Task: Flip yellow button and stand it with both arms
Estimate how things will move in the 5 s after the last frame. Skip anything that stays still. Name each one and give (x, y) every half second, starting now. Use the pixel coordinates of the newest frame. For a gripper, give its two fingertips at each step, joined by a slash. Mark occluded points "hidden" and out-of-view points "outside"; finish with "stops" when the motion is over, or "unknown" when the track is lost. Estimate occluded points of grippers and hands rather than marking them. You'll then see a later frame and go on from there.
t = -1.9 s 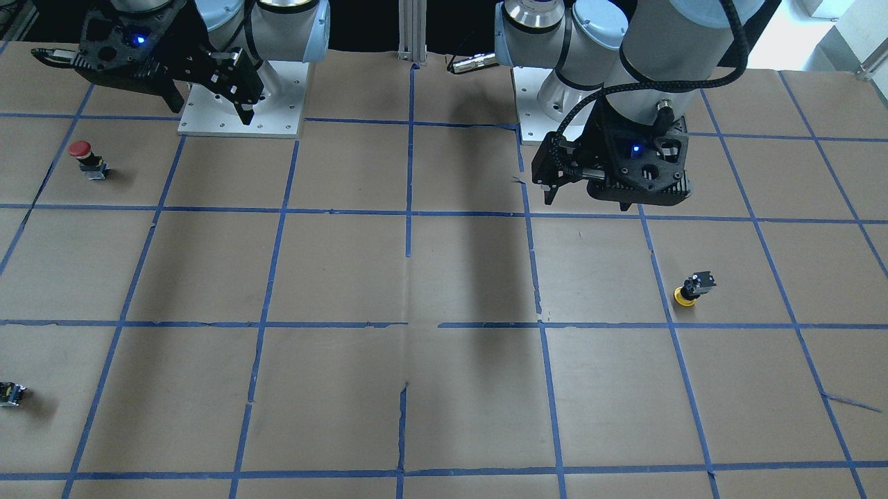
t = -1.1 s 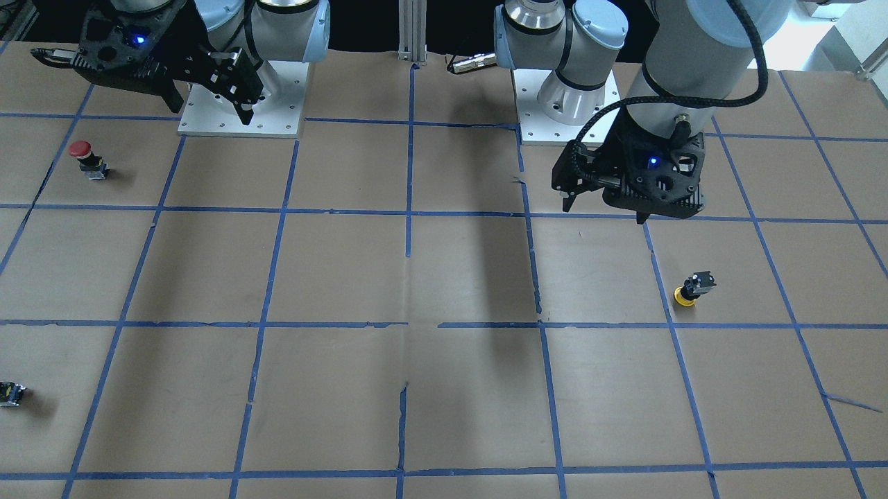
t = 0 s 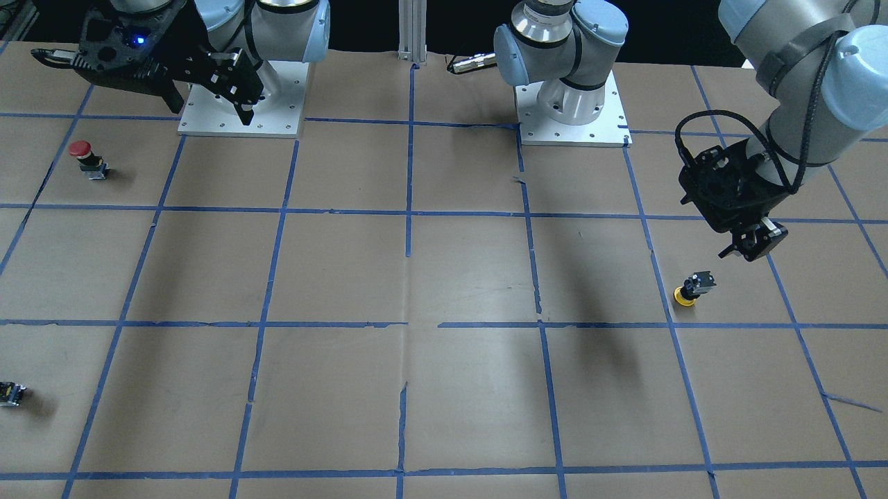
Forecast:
yellow push button: (694, 288) (694, 288) (694, 288) (694, 289) (694, 290) (695, 291) (669, 301) (633, 313) (573, 296) (508, 272) (454, 243)
robot's left gripper: (719, 251)/(684, 204) (716, 295)/(697, 248) (705, 298)/(692, 255) (706, 304)/(693, 261) (706, 304)/(693, 261) (702, 299)/(694, 272) (699, 300)/(694, 284) (655, 312)/(647, 296) (595, 306)/(586, 288) (528, 285)/(520, 265) (458, 244)/(451, 223)
robot's right gripper: (246, 121)/(182, 110) (246, 121)/(183, 110) (246, 121)/(183, 110) (246, 121)/(183, 110) (246, 124)/(182, 113) (227, 156)/(169, 137) (234, 173)/(185, 146) (268, 184)/(239, 151) (283, 188)/(277, 146) (305, 205)/(305, 158) (313, 222)/(313, 173)

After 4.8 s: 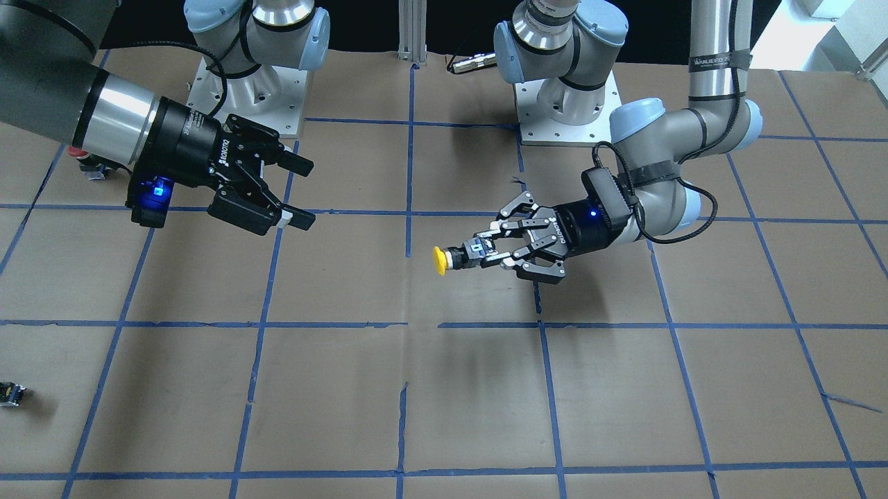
yellow push button: (463, 255) (433, 218) (402, 181) (379, 152) (380, 150) (381, 149) (382, 148) (382, 148) (364, 156) (342, 166) (318, 177)
robot's left gripper: (482, 261)/(474, 240) (414, 204)/(409, 182) (400, 175)/(395, 153) (400, 163)/(396, 141) (400, 161)/(396, 139) (399, 161)/(395, 139) (400, 160)/(396, 138) (400, 162)/(396, 140) (400, 164)/(395, 136) (398, 179)/(395, 118) (389, 223)/(389, 161)
robot's right gripper: (312, 218)/(311, 170) (322, 227)/(319, 178) (327, 220)/(329, 171) (341, 192)/(342, 145) (357, 166)/(353, 125) (360, 158)/(356, 121) (362, 160)/(358, 125) (368, 155)/(366, 137) (368, 155)/(366, 137) (360, 159)/(359, 140) (297, 185)/(300, 166)

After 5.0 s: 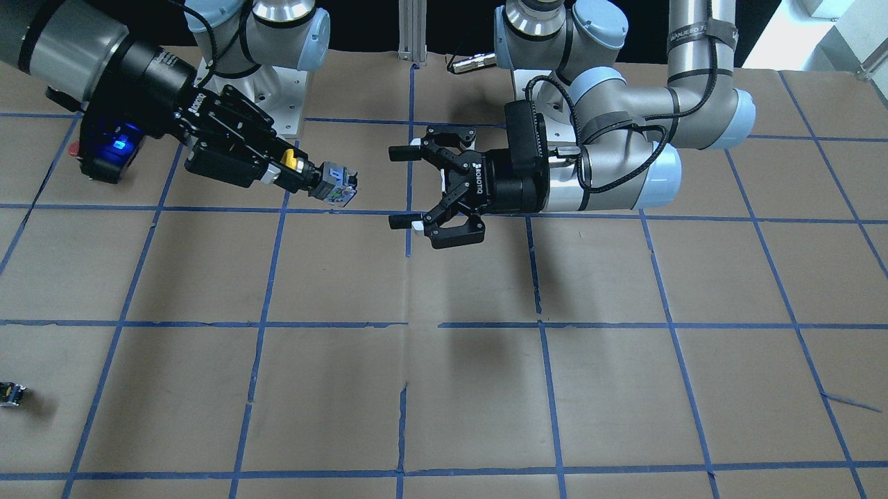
yellow push button: (320, 176) (259, 200) (198, 222) (147, 228) (108, 241) (70, 253) (51, 262) (44, 267) (47, 268) stops
robot's left gripper: (388, 220)/(388, 158) (434, 282)/(421, 223) (509, 293)/(484, 239) (573, 278)/(536, 227) (590, 247)/(542, 204) (601, 248)/(537, 224) (611, 233)/(543, 212) (612, 219)/(544, 206) (614, 222)/(546, 212) (623, 221)/(555, 213) (624, 222)/(556, 213)
robot's right gripper: (300, 184)/(303, 164) (239, 212)/(237, 195) (191, 228)/(182, 210) (139, 237)/(131, 218) (102, 254)/(96, 234) (62, 263)/(59, 241) (37, 276)/(37, 254) (33, 279)/(34, 257) (37, 279)/(39, 258) (44, 278)/(45, 257) (46, 277)/(47, 256)

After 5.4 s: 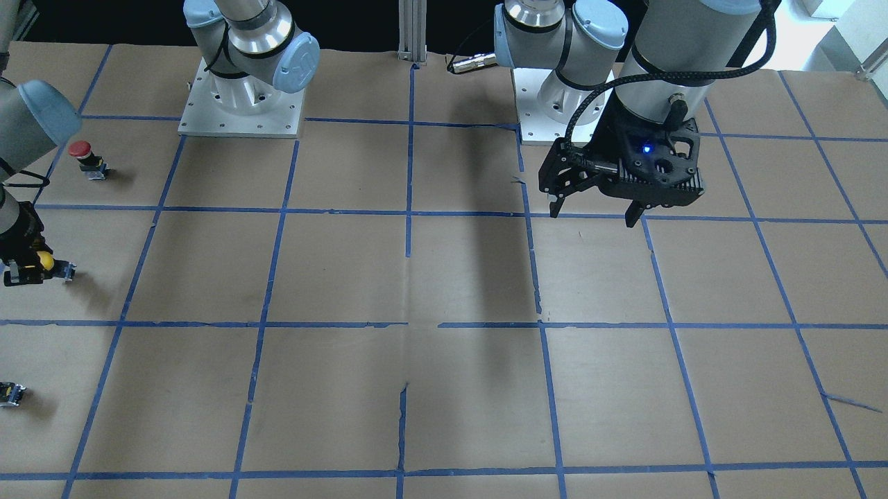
robot's right gripper: (47, 276)/(48, 255) (48, 277)/(49, 255) (49, 277)/(49, 252) (48, 277)/(49, 245) (45, 257)/(45, 221) (10, 263)/(8, 214) (49, 263)/(28, 215) (120, 232)/(78, 201) (199, 156)/(133, 141) (228, 124)/(162, 113) (234, 126)/(168, 121)

